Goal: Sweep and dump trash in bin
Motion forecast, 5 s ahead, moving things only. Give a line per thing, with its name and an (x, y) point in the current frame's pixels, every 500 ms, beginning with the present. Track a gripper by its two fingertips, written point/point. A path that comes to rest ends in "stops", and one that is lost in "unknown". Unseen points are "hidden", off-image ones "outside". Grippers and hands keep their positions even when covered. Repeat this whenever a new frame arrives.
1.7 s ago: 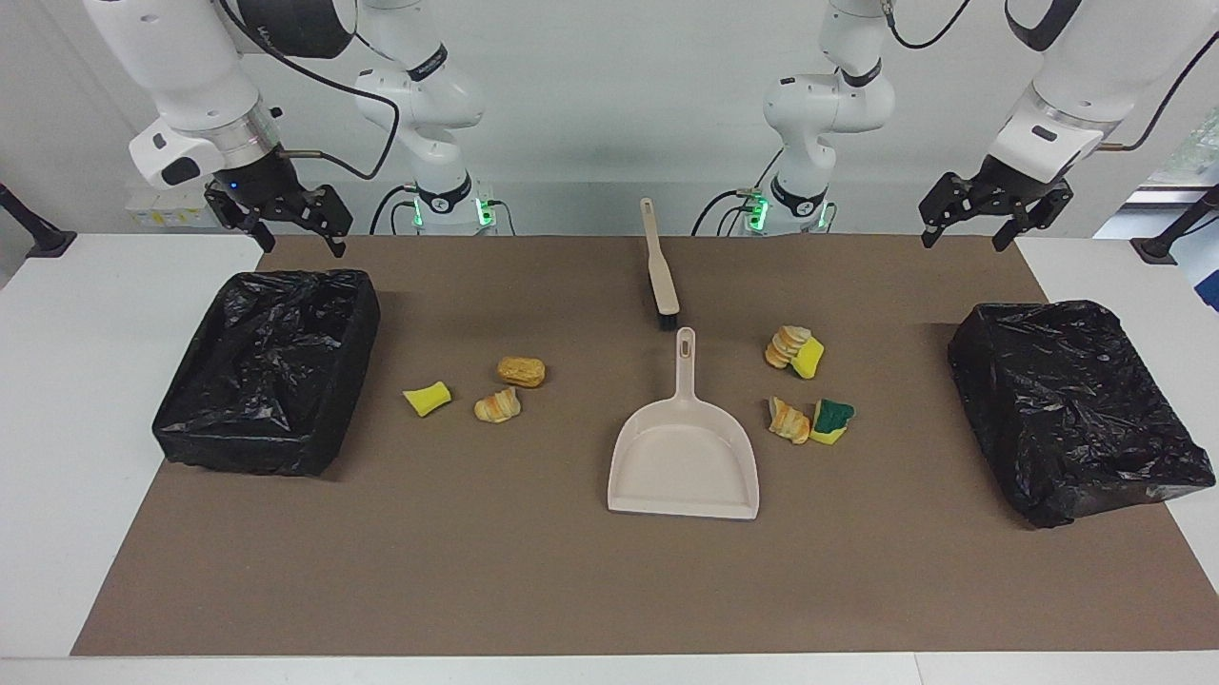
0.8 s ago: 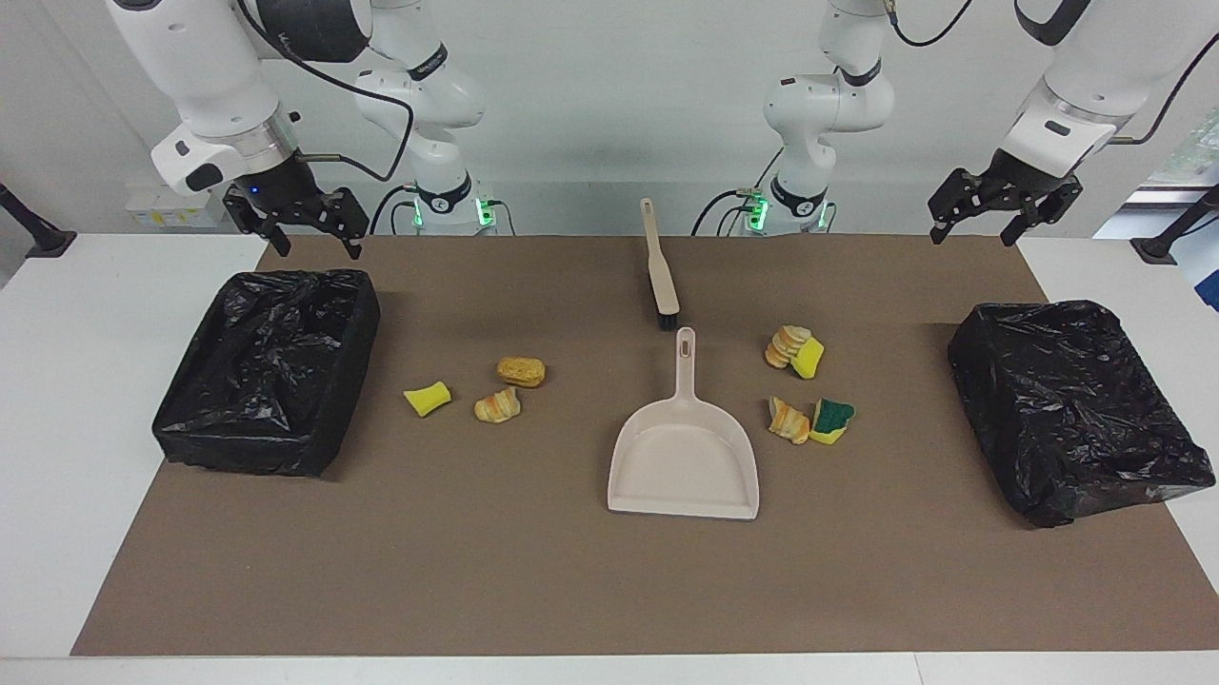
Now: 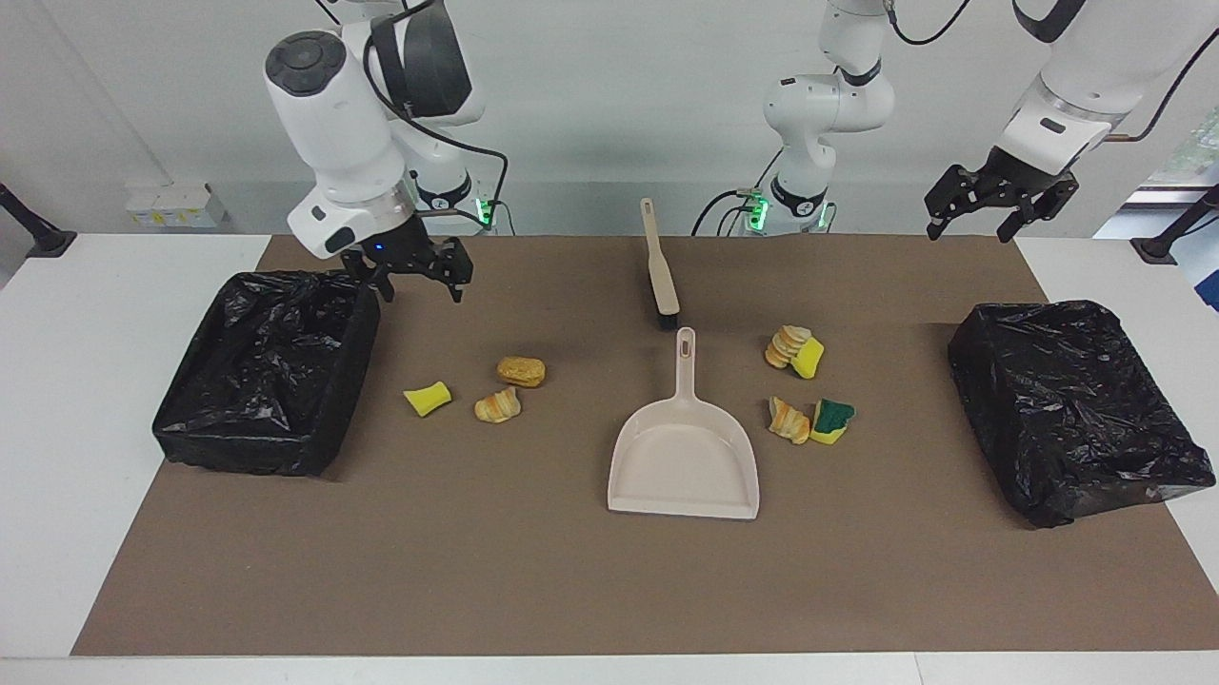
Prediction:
beige dustpan: (684, 449) (684, 449) (684, 449) (684, 449) (684, 449) (689, 449) (692, 454) (669, 470) (632, 456) (597, 422) (575, 384)
robot's left gripper: (936, 235)/(1001, 237) (935, 234)/(1000, 236) (935, 233)/(1000, 235) (937, 233)/(1002, 234) (945, 226)/(1011, 227) (944, 226)/(1010, 227) (941, 227)/(1006, 229) (861, 224)/(922, 229) (740, 224)/(793, 230) (649, 238)/(695, 238) (631, 245)/(674, 245)
robot's right gripper: (392, 298)/(455, 298) (498, 317)/(558, 323) (587, 338)/(645, 346) (649, 361)/(704, 367) (667, 369)/(717, 372) (674, 377)/(707, 378) (674, 379)/(692, 379) (635, 388)/(653, 384) (554, 396)/(570, 384) (518, 381)/(528, 365) (497, 356)/(503, 340)

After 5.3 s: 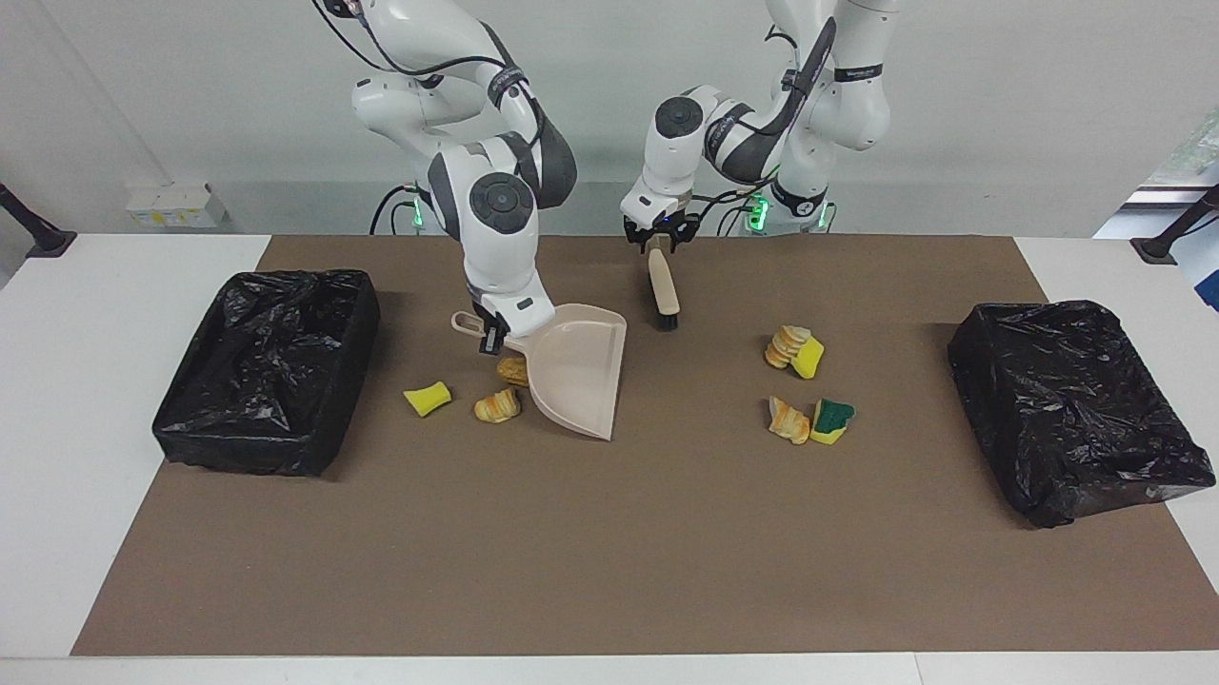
beige dustpan: (568, 363) (569, 359) (570, 358) (589, 361) (627, 363) (644, 363) (644, 363) (644, 364) (641, 368) (637, 373) (629, 371)
beige hand brush with black bristles: (661, 272) (658, 270) (694, 273) (780, 281) (888, 317) (904, 366) (882, 390) (829, 398) (754, 383) (715, 372) (690, 361)
striped croissant piece: (789, 421) (789, 421) (789, 421) (789, 421) (789, 421) (789, 421) (787, 421) (768, 421) (706, 420) (662, 413) (635, 408)
green and yellow sponge piece: (831, 421) (831, 421) (831, 421) (831, 421) (831, 421) (831, 421) (828, 422) (802, 426) (729, 408) (685, 393) (658, 383)
pale ridged bread piece: (787, 346) (787, 346) (787, 346) (787, 346) (787, 346) (787, 346) (787, 346) (785, 346) (771, 344) (750, 343) (742, 341)
robot's left gripper: (639, 251)/(669, 250) (644, 250)/(656, 249) (674, 247)/(687, 246) (759, 245)/(772, 244) (878, 282)/(892, 281) (883, 335)/(897, 334) (867, 362)/(881, 362) (816, 368)/(829, 369) (751, 354)/(765, 357) (719, 342)/(732, 347) (691, 329)/(704, 333)
robot's right gripper: (495, 349)/(499, 333) (501, 347)/(502, 331) (501, 347)/(502, 331) (517, 353)/(518, 337) (565, 352)/(566, 338) (574, 355)/(575, 340) (574, 355)/(575, 340) (574, 355)/(575, 340) (572, 360)/(573, 345) (566, 370)/(567, 355) (558, 373)/(558, 358)

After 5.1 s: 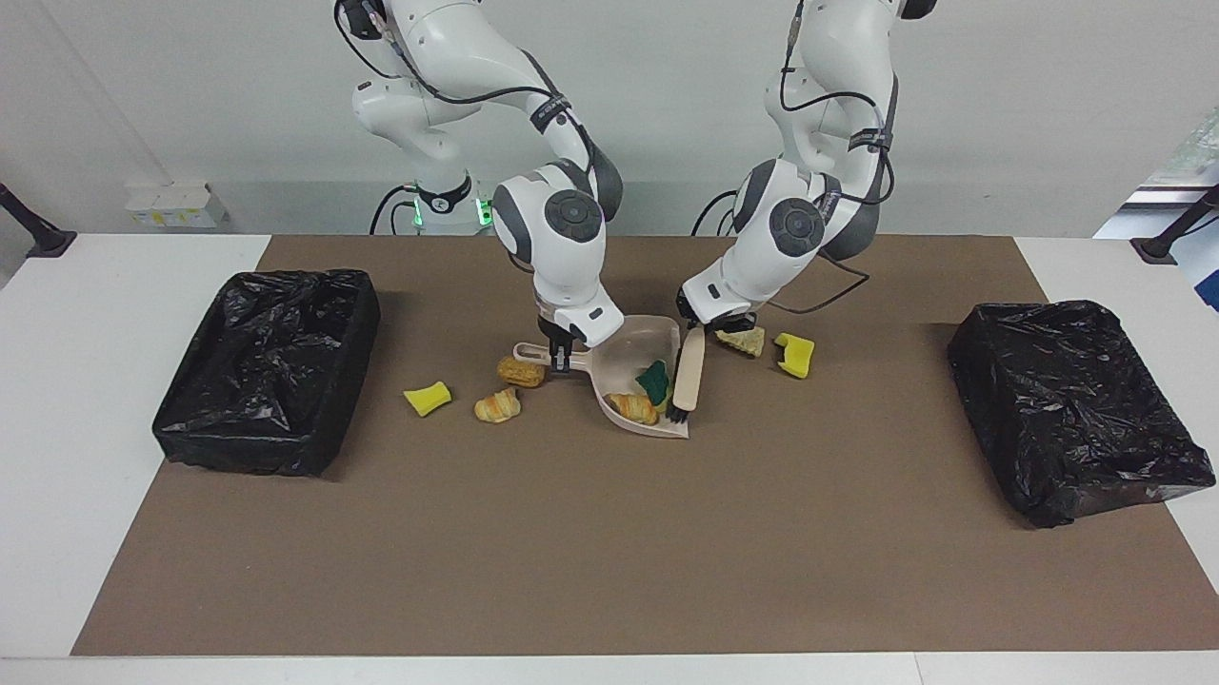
beige dustpan: (629, 371) (633, 369) (636, 367) (636, 367) (637, 367) (646, 353) stops
beige hand brush with black bristles: (688, 360) (749, 358) (794, 356) (864, 341) (848, 325) (805, 320) (749, 319) (714, 312) (701, 314) (731, 311) (792, 297)
striped croissant piece: (632, 407) (636, 404) (638, 403) (638, 403) (639, 403) (649, 387) stops
green and yellow sponge piece: (655, 382) (717, 389) (761, 391) (830, 376) (818, 369) (780, 363) (722, 358) (685, 348) (664, 350) stops
pale ridged bread piece: (741, 341) (738, 336) (739, 337) (739, 337) (739, 337) (727, 328) (706, 302) (716, 298) (717, 315) stops
yellow sponge piece: (794, 354) (794, 354) (794, 354) (794, 354) (789, 350) (757, 340) (714, 317) (654, 316) (647, 330) stops
robot's left gripper: (691, 327)/(704, 331) (735, 322)/(748, 326) (786, 324)/(799, 327) (858, 310)/(870, 312) (837, 293)/(849, 294) (793, 289)/(805, 290) (740, 292)/(752, 294) (701, 283)/(713, 285) (685, 282)/(696, 284) (723, 283)/(735, 284) (782, 260)/(793, 260)
robot's right gripper: (558, 373)/(558, 358) (561, 371)/(561, 356) (564, 370)/(564, 354) (564, 369)/(564, 354) (564, 369)/(564, 354) (578, 352)/(578, 337) stops

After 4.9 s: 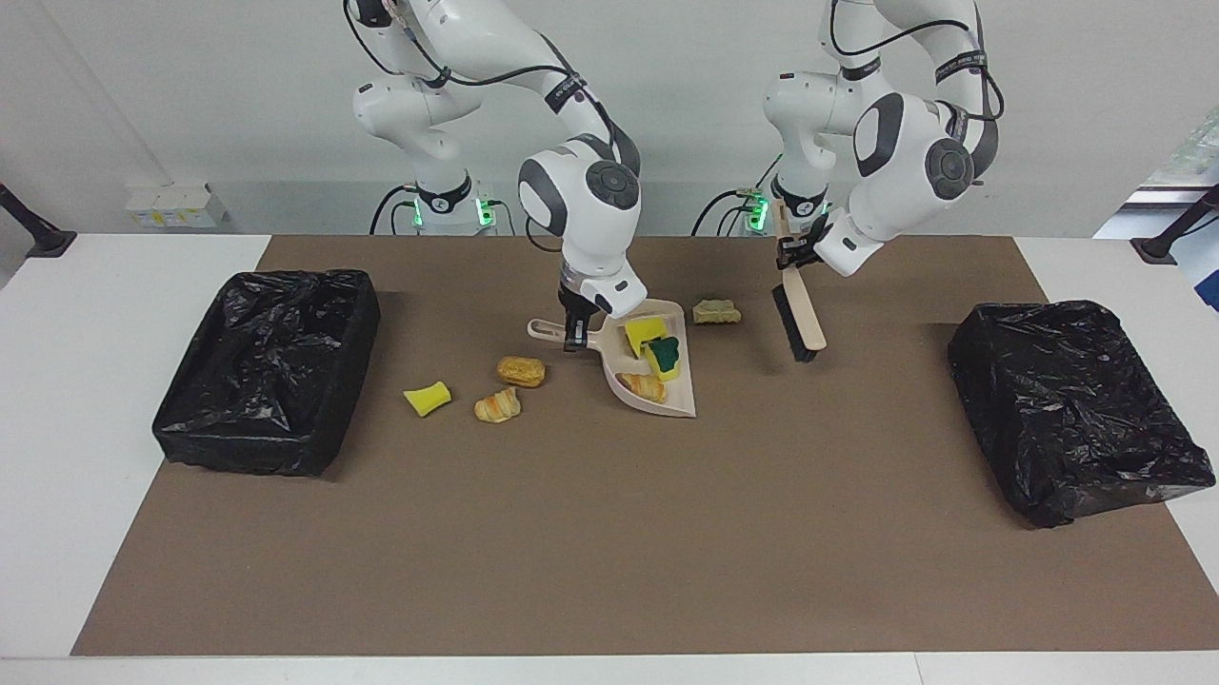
beige dustpan: (638, 354) (633, 351) (632, 350) (632, 350) (631, 350) (618, 351) (572, 350) (500, 344) (396, 338) (290, 326) (235, 333)
beige hand brush with black bristles: (796, 299) (775, 287) (730, 281) (707, 293) (689, 312) (700, 324) (753, 335) (801, 349) (712, 326) (640, 308) (637, 311)
striped croissant piece: (642, 386) (637, 383) (636, 382) (636, 382) (635, 381) (621, 382) (577, 384) (508, 382) (404, 377) (295, 366) (238, 375)
green and yellow sponge piece: (661, 356) (656, 353) (655, 352) (651, 353) (644, 353) (626, 355) (581, 354) (510, 349) (410, 342) (307, 332) (252, 342)
pale ridged bread piece: (716, 312) (716, 317) (704, 316) (687, 323) (663, 332) (637, 338) (594, 335) (526, 326) (429, 319) (330, 307) (280, 322)
yellow sponge piece: (646, 333) (639, 330) (638, 329) (632, 331) (621, 333) (602, 337) (554, 336) (480, 330) (379, 322) (276, 307) (224, 315)
robot's left gripper: (780, 266)/(792, 266) (764, 257)/(775, 256) (707, 253)/(718, 252) (690, 271)/(700, 269) (663, 288)/(673, 286) (665, 292)/(676, 291) (739, 301)/(752, 301) (793, 317)/(807, 318) (706, 286)/(719, 287) (631, 278)/(643, 279) (623, 281)/(635, 282)
robot's right gripper: (569, 351)/(570, 336) (564, 348)/(564, 334) (563, 347)/(563, 333) (561, 348)/(562, 334) (560, 348)/(560, 334) (553, 351)/(553, 336) (510, 360)/(509, 345) (419, 358)/(418, 341) (305, 351)/(307, 333) (186, 330)/(191, 312) (91, 316)/(98, 298)

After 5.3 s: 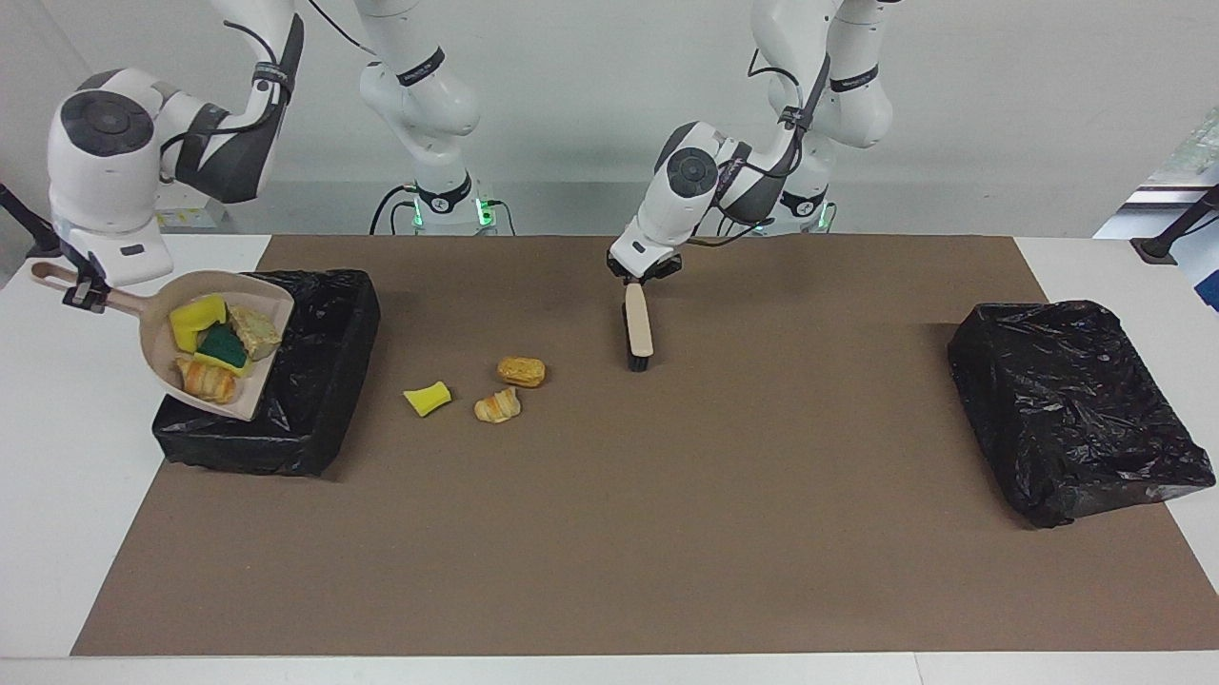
beige dustpan: (206, 337) (212, 336) (204, 327) (227, 321) (267, 325) (337, 348) (437, 381) (529, 405) (605, 422) (642, 434) (644, 441)
striped croissant piece: (208, 381) (280, 394) (304, 393) stops
green and yellow sponge piece: (223, 348) (281, 356) (295, 361) hidden hidden hidden (295, 362) stops
pale ridged bread piece: (253, 329) (314, 350) (327, 351) (328, 350) (328, 350) hidden hidden (328, 350) stops
yellow sponge piece: (196, 320) (278, 329) (298, 322) (319, 315) (331, 312) hidden (331, 312) stops
robot's left gripper: (625, 282)/(637, 283) (630, 280)/(642, 280) (626, 280)/(651, 281) (624, 278)/(669, 279) (702, 290)/(755, 292) (824, 309)/(883, 316) (940, 264)/(1008, 266) (964, 262)/(1033, 264) (966, 257)/(1035, 259) stops
robot's right gripper: (91, 309)/(101, 292) (109, 300)/(119, 283) (91, 295)/(100, 277) (112, 301)/(119, 284) (144, 310)/(152, 294) (221, 322)/(232, 306) (346, 334)/(360, 321) (475, 336)/(493, 328) (560, 345)/(579, 339) (615, 356)/(633, 352) (625, 366)/(643, 365)

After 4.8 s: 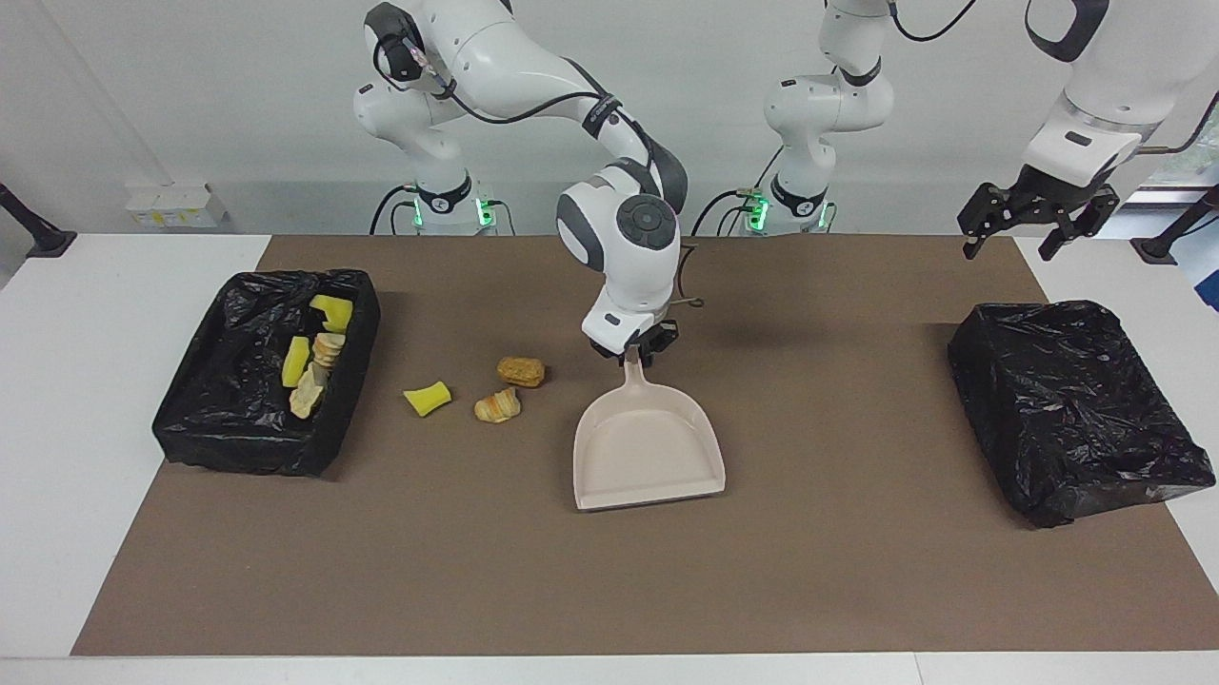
beige hand brush with black bristles: (642, 308) hidden hidden (642, 308) (642, 308) (642, 308) (642, 308) (640, 307) (624, 300) (580, 282) (511, 284)
robot's left gripper: (972, 254)/(1043, 255) (972, 254)/(1043, 254) (972, 253)/(1043, 254) (973, 253)/(1043, 254) (973, 253)/(1043, 254) (973, 253)/(1043, 254) (973, 253)/(1043, 254) (973, 253)/(1043, 254) (973, 251)/(1044, 252) (949, 238)/(1018, 242) (869, 237)/(934, 251)
robot's right gripper: (622, 363)/(640, 361) (630, 376)/(648, 376) (623, 378)/(668, 377) (607, 356)/(661, 356) (620, 295)/(670, 298) (608, 263)/(652, 265) (614, 260)/(653, 262) (625, 265)/(647, 265) (631, 262)/(644, 262) (580, 234)/(593, 236) (517, 235)/(530, 238)

